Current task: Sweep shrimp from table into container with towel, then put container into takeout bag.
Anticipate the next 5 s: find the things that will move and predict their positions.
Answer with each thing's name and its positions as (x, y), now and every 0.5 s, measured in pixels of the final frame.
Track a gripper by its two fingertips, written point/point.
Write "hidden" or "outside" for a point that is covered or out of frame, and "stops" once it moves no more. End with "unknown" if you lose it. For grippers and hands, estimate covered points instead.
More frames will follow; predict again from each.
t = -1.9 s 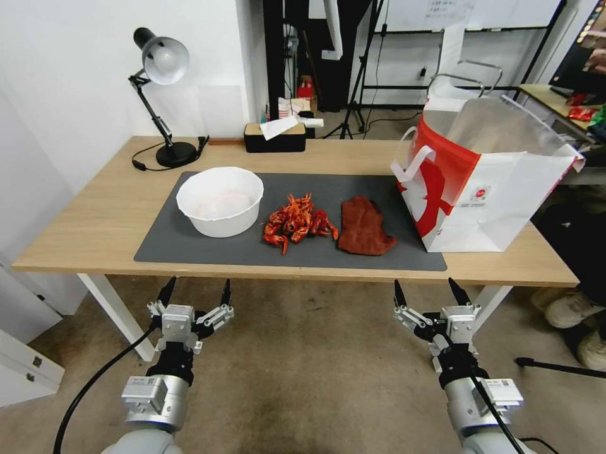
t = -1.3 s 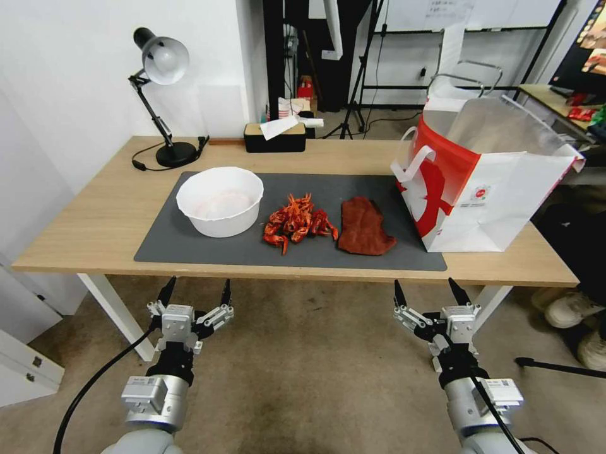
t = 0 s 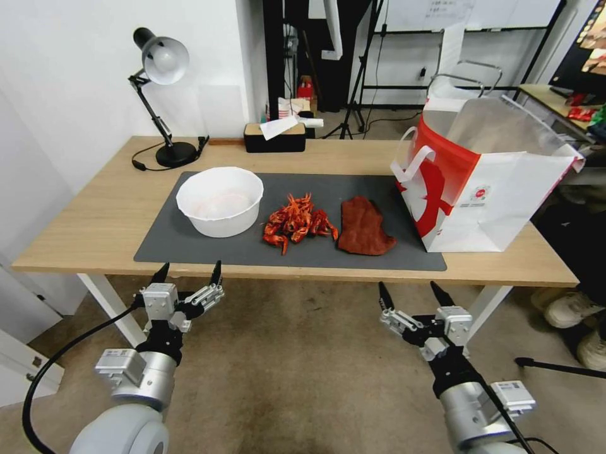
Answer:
white plastic container: (220, 201) (220, 201) (220, 201) (220, 201) (220, 201) (220, 201) (220, 201) (220, 201) (220, 199) (200, 206) (188, 226)
robot's left gripper: (169, 267)/(218, 266) (172, 274)/(221, 274) (171, 238)/(221, 248) (184, 184)/(218, 213) (200, 200)/(212, 241) (210, 187)/(211, 228) (216, 199)/(206, 238) (218, 211)/(208, 236) (212, 222)/(209, 227) (200, 222)/(200, 222) (143, 249)/(142, 249)
robot's right gripper: (435, 283)/(384, 284) (435, 283)/(387, 282) (428, 278)/(381, 278) (430, 279)/(382, 280) (418, 281)/(372, 283) (420, 283)/(374, 284) (423, 285)/(376, 286) stops

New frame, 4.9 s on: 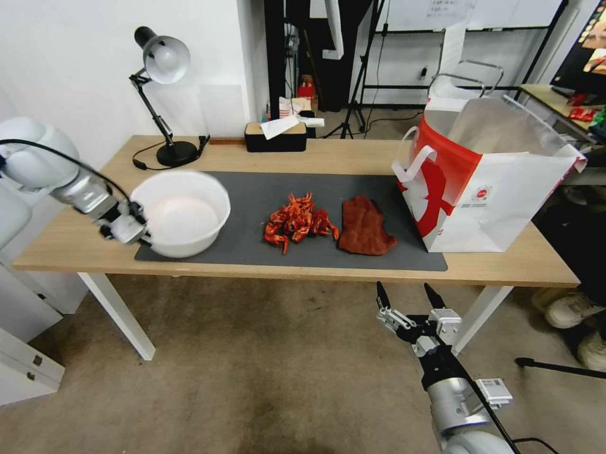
white plastic container: (180, 214) (219, 275) (271, 338) (271, 339) (274, 329) (276, 319) (275, 315) (271, 314) stops
rust-brown towel: (364, 228) (364, 228) (364, 228) (364, 228) (364, 228) (364, 228) (364, 228) (364, 228) (363, 227) (365, 225) (364, 208)
robot's left gripper: (146, 244)/(146, 244) (175, 307)/(175, 307) (227, 368)/(227, 368) (234, 370)/(234, 370) (245, 340)/(245, 340) (246, 340)/(246, 340) (241, 340)/(240, 340) stops
robot's right gripper: (426, 285)/(380, 284) (426, 287)/(381, 285) (427, 290)/(381, 288) (430, 288)/(383, 286) (433, 257)/(385, 255) (429, 228)/(386, 228) (408, 216)/(367, 219) (386, 219)/(349, 222) (385, 220)/(348, 223) (374, 223)/(357, 223) (370, 211)/(367, 211)

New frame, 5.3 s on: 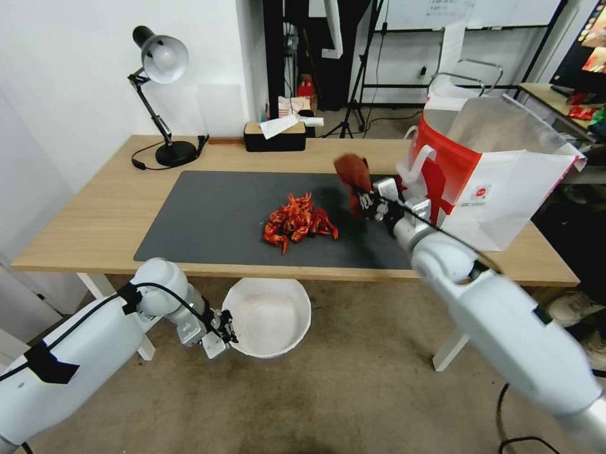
white plastic container: (266, 313) (273, 313) (275, 309) (276, 309) (276, 309) (277, 309) (279, 309) (287, 308) stops
pile of red shrimp: (298, 223) (298, 223) (298, 223) (298, 223) (298, 223) (298, 224) (298, 228) (298, 232) (297, 235) (296, 238) (294, 241)
rust-brown towel: (358, 184) (342, 167) (317, 174) (307, 181) (309, 190) (312, 198) (313, 205) (317, 211) (320, 217) (322, 223) (324, 230)
robot's left gripper: (235, 341)/(234, 341) (241, 340)/(241, 340) (243, 335)/(242, 335) (243, 334)/(243, 334) (244, 336)/(244, 336) (245, 336)/(245, 336) (247, 334)/(247, 334) (255, 337)/(255, 337) (260, 330)/(259, 330) stops
robot's right gripper: (359, 184)/(357, 185) (347, 167)/(345, 169) (321, 173)/(319, 175) (313, 181)/(312, 183) (317, 190)/(315, 192) (318, 199)/(317, 202) (320, 209)/(319, 211) (324, 215)/(322, 217) (326, 220)/(325, 222) (328, 226)/(327, 229) (328, 232)/(327, 235)

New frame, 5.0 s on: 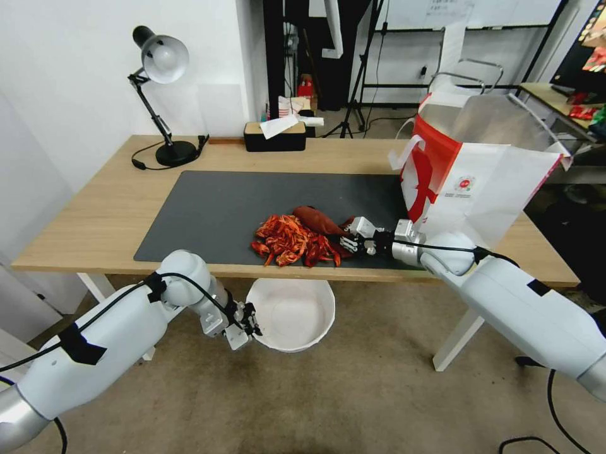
white plastic container: (290, 307) (290, 307) (287, 305) (286, 306) (286, 306) (285, 308) (283, 307) (282, 306) (281, 306) (280, 306) (276, 306)
pile of red shrimp: (294, 241) (292, 244) (290, 250) (288, 258) (286, 265) (281, 277) (278, 285) (278, 288) (277, 291) (277, 294) (273, 295)
rust-brown towel: (324, 230) (323, 234) (322, 239) (321, 244) (322, 248) (321, 253) (320, 257) (318, 263) (315, 273) (313, 282) (305, 263)
robot's right gripper: (328, 232)/(327, 235) (327, 236)/(326, 239) (326, 242)/(325, 245) (326, 246)/(324, 249) (326, 251)/(325, 253) (326, 257)/(325, 260) (326, 258)/(324, 260) (323, 263)/(321, 266) (321, 272)/(320, 275) (319, 283)/(318, 286) (311, 291)/(310, 295)

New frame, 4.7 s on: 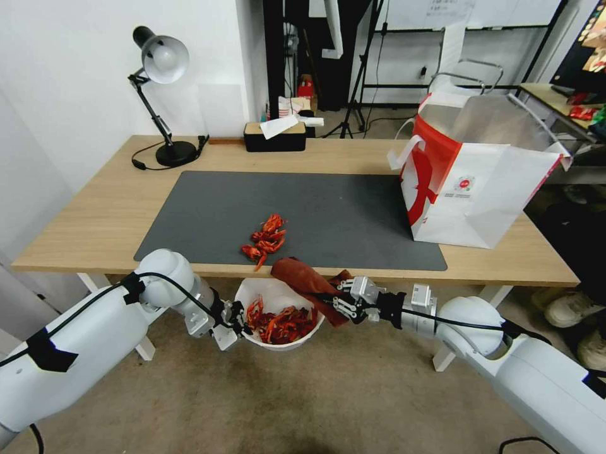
white plastic container: (280, 306) (273, 305) (265, 304) (257, 301) (251, 296) stops
pile of red shrimp: (276, 295) (271, 295) (266, 294) (260, 293) (257, 290) (256, 291) (256, 293) (254, 297) (252, 304) stops
rust-brown towel: (311, 287) (302, 247) (293, 208) (286, 180) (283, 195) (276, 208) (268, 218) (260, 231) (257, 245) (253, 257) (253, 255)
robot's left gripper: (249, 333)/(249, 333) (247, 335)/(247, 335) (239, 338)/(239, 339) (227, 331)/(227, 331) (220, 324)/(220, 325) stops
robot's right gripper: (316, 288)/(315, 292) (307, 274)/(305, 277) (300, 195)/(298, 197) (294, 179)/(292, 181) (289, 195)/(288, 197) (281, 208)/(281, 210) (274, 222)/(273, 224) (267, 234)/(266, 236) (263, 248)/(263, 250) (258, 258)/(258, 261) (255, 279)/(256, 282)

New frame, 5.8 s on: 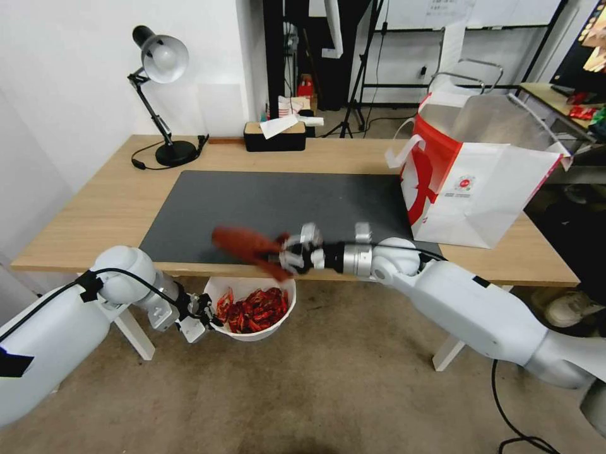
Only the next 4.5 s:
white plastic container: (250, 297) (251, 299) (253, 301) (253, 302) (256, 305) (259, 310) (258, 317) (262, 339) (265, 344) (280, 326)
pile of red shrimp: (253, 310) (254, 312) (256, 314) (256, 316) (258, 319) (261, 324) (259, 332) (265, 350) (269, 358) (285, 343)
rust-brown towel: (254, 252) (318, 212) (352, 206) (361, 225) stops
robot's left gripper: (219, 325)/(219, 325) (221, 327)/(221, 327) (222, 329)/(222, 329) (222, 330)/(222, 330) (224, 333)/(224, 334) (227, 338)/(227, 339) (224, 347)/(224, 348) (230, 372)/(230, 372) (223, 378)/(223, 379) (243, 336)/(243, 336)
robot's right gripper: (260, 247)/(259, 249) (310, 193)/(308, 194) (358, 205)/(350, 206) (380, 212)/(351, 217) (381, 200)/(344, 204) (420, 239)/(374, 245) (439, 305)/(392, 300) (427, 314)/(381, 311) (424, 317)/(378, 315) (422, 320)/(377, 317)

